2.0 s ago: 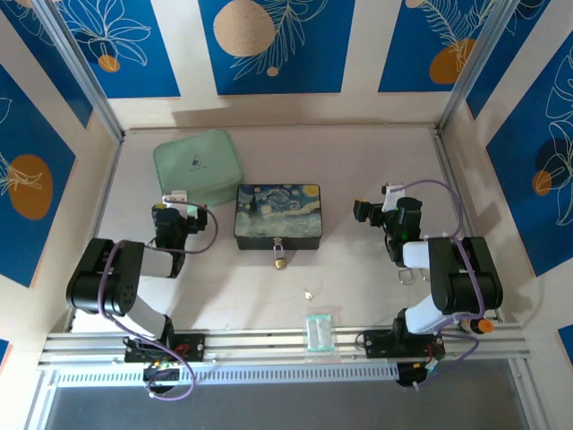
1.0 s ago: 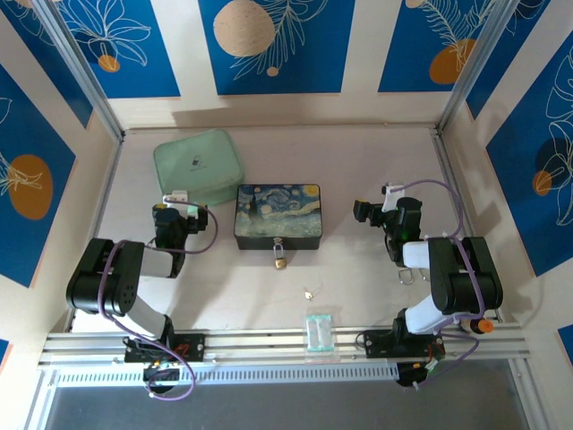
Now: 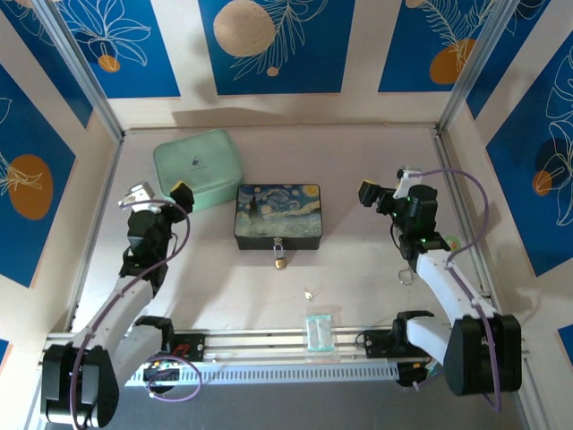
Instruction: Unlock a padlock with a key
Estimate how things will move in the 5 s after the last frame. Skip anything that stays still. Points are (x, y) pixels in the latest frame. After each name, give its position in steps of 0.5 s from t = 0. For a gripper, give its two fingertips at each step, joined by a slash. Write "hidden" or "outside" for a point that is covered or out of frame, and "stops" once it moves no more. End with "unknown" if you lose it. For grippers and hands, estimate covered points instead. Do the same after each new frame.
small brass key: (308, 294) (308, 294) (308, 294) hidden hidden hidden (307, 287) (297, 274) (294, 270) (291, 266) (288, 254)
left gripper: (181, 183)/(181, 183) (223, 213)/(223, 213) (264, 243)/(264, 243) (272, 259)/(272, 259) (273, 258)/(273, 258) (273, 256)/(273, 256) (284, 257)/(284, 257) (287, 254)/(290, 260) (286, 255)/(288, 263) (285, 257)/(286, 266) (285, 243)/(286, 254)
right gripper: (364, 182)/(364, 182) (342, 215)/(342, 216) (310, 268)/(313, 274) (304, 291)/(310, 301) (303, 290)/(309, 299) (305, 293)/(308, 297) (310, 285)/(311, 288) (300, 273)/(301, 276) (296, 269)/(297, 272) (292, 264)/(293, 268) (288, 253)/(289, 256)

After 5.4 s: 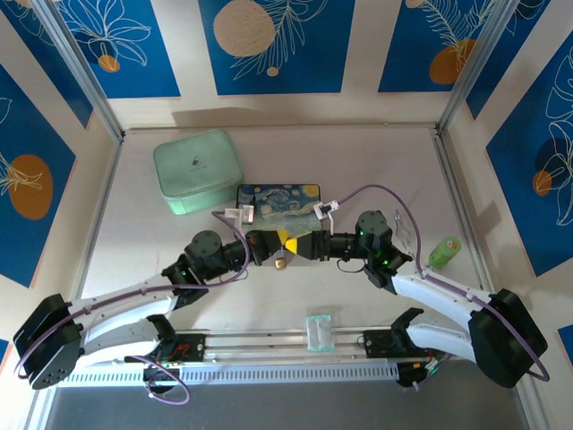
small brass key: (286, 245) (286, 243) (286, 243) (294, 245) (300, 249) (306, 253) (302, 259) (298, 265) (296, 266) (295, 262) (294, 259)
brass padlock: (280, 258) (280, 258) (280, 258) (280, 258) hidden hidden hidden (284, 254) (284, 251) (283, 248) (283, 245)
left gripper: (286, 232)/(285, 244) (286, 229)/(285, 241) (286, 230)/(284, 241) (277, 228)/(272, 248) (282, 242)/(277, 258) (287, 256)/(282, 268) (288, 256)/(283, 265) (288, 255)/(284, 261) (288, 253)/(285, 258) (288, 249)/(285, 254) (288, 246)/(285, 251)
right gripper: (286, 244)/(286, 246) (286, 242)/(287, 245) (286, 243)/(287, 245) (295, 246)/(296, 249) (301, 250)/(302, 253) (307, 254)/(308, 257) (303, 261)/(305, 262) (299, 269)/(301, 267) (296, 269)/(299, 266) (295, 265)/(298, 262) (294, 261)/(297, 259)

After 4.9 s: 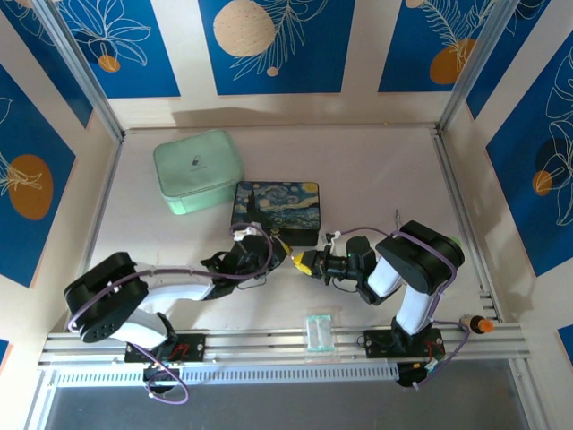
small brass key: (294, 259) (295, 258) (296, 256) (298, 256) (299, 258) (297, 257) (295, 257) (299, 251) stops
right gripper: (294, 262)/(296, 259) (295, 261)/(298, 258) (297, 260)/(300, 256) (298, 259)/(301, 256) (300, 261)/(302, 258) (298, 261)/(300, 257) (295, 261)/(298, 257) (299, 254)/(302, 251) (304, 252)/(305, 248) stops

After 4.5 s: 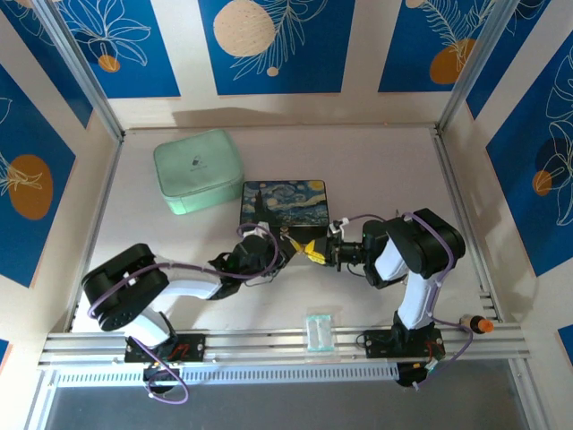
small brass key: (304, 251) (304, 252) (302, 253) (300, 258) (299, 261) (302, 261) (300, 259) (298, 260) (296, 262) stops
brass padlock: (293, 242) (293, 244) (293, 245) (292, 250) (292, 251) (294, 251) (292, 250) (290, 251) (288, 253) (286, 253) (283, 253)
left gripper: (296, 244)/(294, 248) (296, 245)/(294, 249) (296, 246)/(294, 251) (295, 251)/(293, 255) (295, 252)/(293, 256) (297, 252)/(295, 256) (295, 251)/(293, 255) (294, 252)/(291, 257) (292, 253)/(289, 258) stops
right gripper: (304, 253)/(306, 249) (305, 253)/(308, 249) (307, 250)/(304, 243) (310, 261)/(311, 251) (295, 276)/(301, 265) (298, 270)/(305, 262) (297, 266)/(304, 260) (297, 267)/(302, 261) (296, 267)/(300, 262) stops

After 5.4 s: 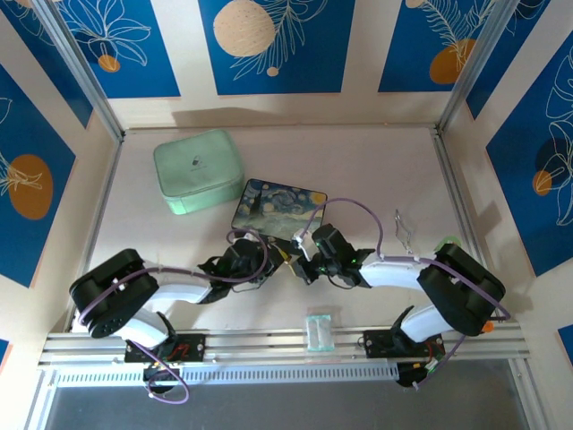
left gripper: (286, 254)/(283, 258) (286, 254)/(283, 258) (283, 255)/(281, 259) (280, 258)/(277, 262) (279, 259)/(274, 262) (282, 258)/(271, 260) (281, 257)/(269, 259) (277, 254)/(268, 255) stops
right gripper: (291, 265)/(295, 262) (293, 265)/(295, 262) (292, 265)/(294, 259) (294, 264)/(294, 255) (298, 262)/(298, 251) (298, 261)/(298, 250) (298, 260)/(298, 249) (300, 253)/(300, 244) (302, 251)/(302, 242) stops

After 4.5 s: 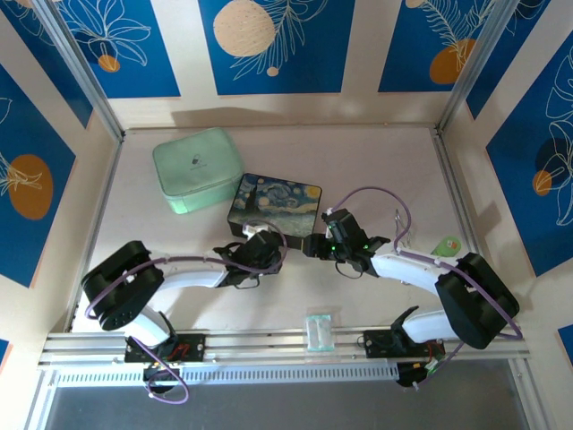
left gripper: (275, 250)/(268, 252) (275, 251)/(268, 253) (281, 252)/(271, 254) (292, 255)/(278, 258) (305, 261)/(290, 265) (311, 254)/(299, 259) (283, 251)/(276, 258) (262, 253)/(258, 261) stops
right gripper: (304, 250)/(304, 241) (305, 250)/(305, 241) (305, 250)/(305, 241) (306, 250)/(306, 241) (309, 252)/(309, 243) (316, 256)/(316, 247) (290, 258)/(291, 247) (267, 260)/(269, 249) (263, 263)/(266, 253) stops

